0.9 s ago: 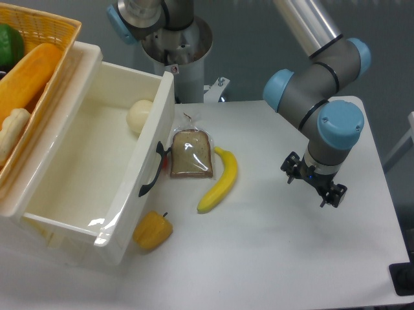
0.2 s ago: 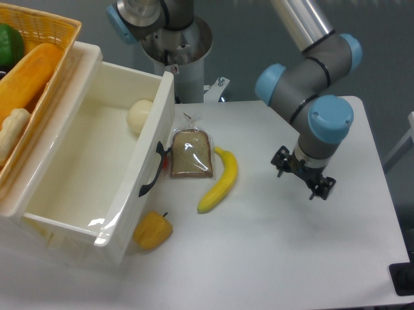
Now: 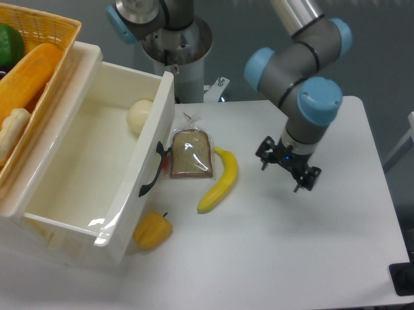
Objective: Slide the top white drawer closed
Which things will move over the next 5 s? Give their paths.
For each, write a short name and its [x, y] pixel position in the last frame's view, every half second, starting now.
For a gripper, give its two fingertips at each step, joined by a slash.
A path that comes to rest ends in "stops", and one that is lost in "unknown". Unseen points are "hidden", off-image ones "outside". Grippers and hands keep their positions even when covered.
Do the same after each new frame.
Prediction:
white drawer with black handle: [103, 157] [103, 157] [103, 157] [103, 157] [103, 157] [102, 156] [97, 155] [85, 152] [69, 149] [56, 146] [48, 144]
round cream-white fruit: [141, 116] [141, 116] [141, 116] [141, 116] [141, 116] [140, 116] [135, 114] [125, 112] [111, 109] hidden hidden
gripper: [296, 190]/[266, 169] [272, 182]/[240, 165] [231, 180]/[219, 175] [188, 178]/[182, 174] [171, 178]/[167, 175] [166, 175]/[163, 172] [159, 168]/[155, 166] [148, 166]/[144, 164] [130, 164]/[126, 162] [115, 162]/[111, 159] [106, 162]/[102, 159]

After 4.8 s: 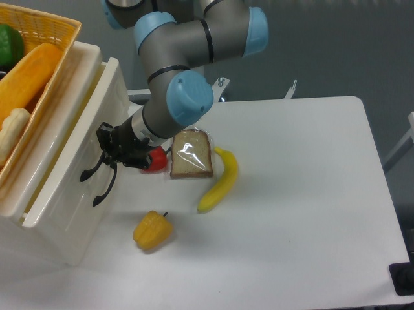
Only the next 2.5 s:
gripper: [109, 162]/[105, 159] [102, 161]/[98, 158] [104, 160]/[98, 157] [176, 169]/[157, 160] [254, 161]/[225, 153] [320, 167]/[284, 158]

